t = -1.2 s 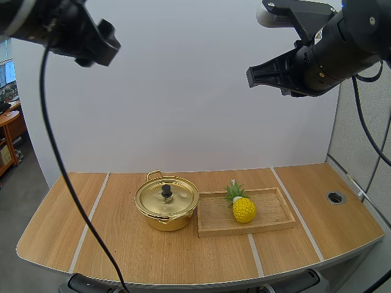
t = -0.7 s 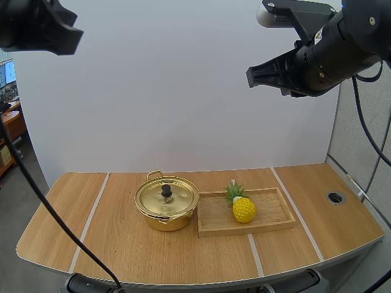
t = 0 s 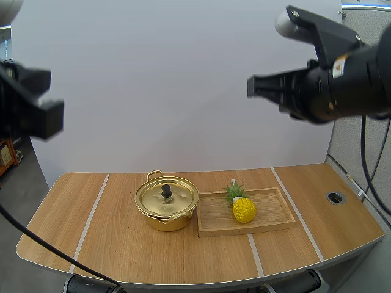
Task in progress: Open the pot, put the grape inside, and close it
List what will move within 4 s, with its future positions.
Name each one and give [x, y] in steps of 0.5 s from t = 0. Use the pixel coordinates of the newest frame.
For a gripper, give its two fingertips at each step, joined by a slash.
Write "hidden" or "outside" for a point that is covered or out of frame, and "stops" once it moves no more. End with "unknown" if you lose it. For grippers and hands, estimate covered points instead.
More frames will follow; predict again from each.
robot's left gripper: [45, 61]/[45, 61] [66, 116]/[66, 116] [76, 136]/[77, 136] [99, 155]/[100, 155] [116, 195]/[116, 195] [117, 209]/[117, 209] stops
robot's right gripper: [286, 96]/[286, 96] [300, 117]/[300, 117] [309, 109]/[309, 109] [280, 154]/[280, 154] [265, 200]/[265, 200] [267, 217]/[267, 217] stops

